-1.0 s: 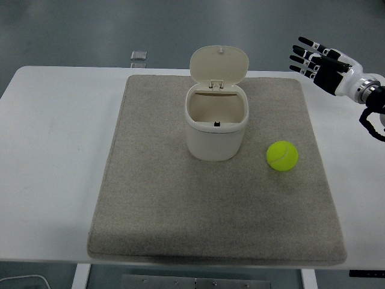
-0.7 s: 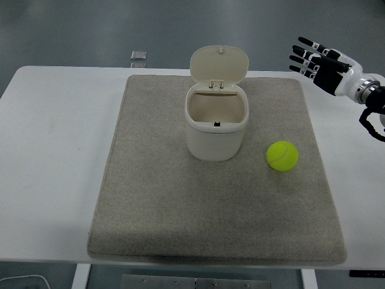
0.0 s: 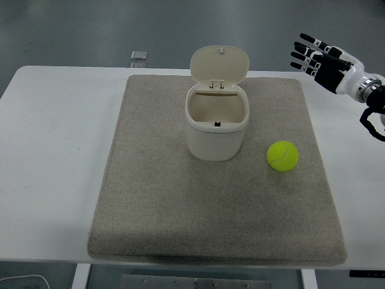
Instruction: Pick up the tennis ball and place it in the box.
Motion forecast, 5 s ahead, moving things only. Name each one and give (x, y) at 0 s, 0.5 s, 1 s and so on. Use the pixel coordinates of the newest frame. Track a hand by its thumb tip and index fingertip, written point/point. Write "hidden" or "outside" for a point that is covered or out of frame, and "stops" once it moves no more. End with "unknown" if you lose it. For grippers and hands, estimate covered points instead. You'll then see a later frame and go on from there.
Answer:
black and white robot hand: (313, 57)/(301, 35) (315, 57)/(304, 35) (293, 53)/(298, 38) (295, 52)/(301, 33) (309, 68)/(306, 35) (312, 105)/(299, 64) (304, 141)/(285, 101) (290, 158)/(272, 119) (285, 166)/(267, 128) (284, 172)/(266, 135) (284, 171)/(268, 142)

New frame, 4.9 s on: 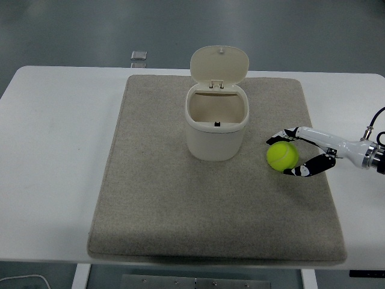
yellow-green tennis ball: (282, 156) (284, 153) (290, 133) (272, 104) (237, 96) (231, 97) (227, 105) (218, 118) stops
black and white robot hand: (284, 172)/(267, 142) (285, 168)/(269, 140) (290, 149)/(275, 120) (274, 121)/(256, 89) (238, 114)/(220, 81) (232, 113)/(215, 82) (233, 116)/(214, 80) (249, 118)/(227, 74) (282, 94)/(274, 58) (284, 78)/(287, 57) (298, 74)/(290, 53)

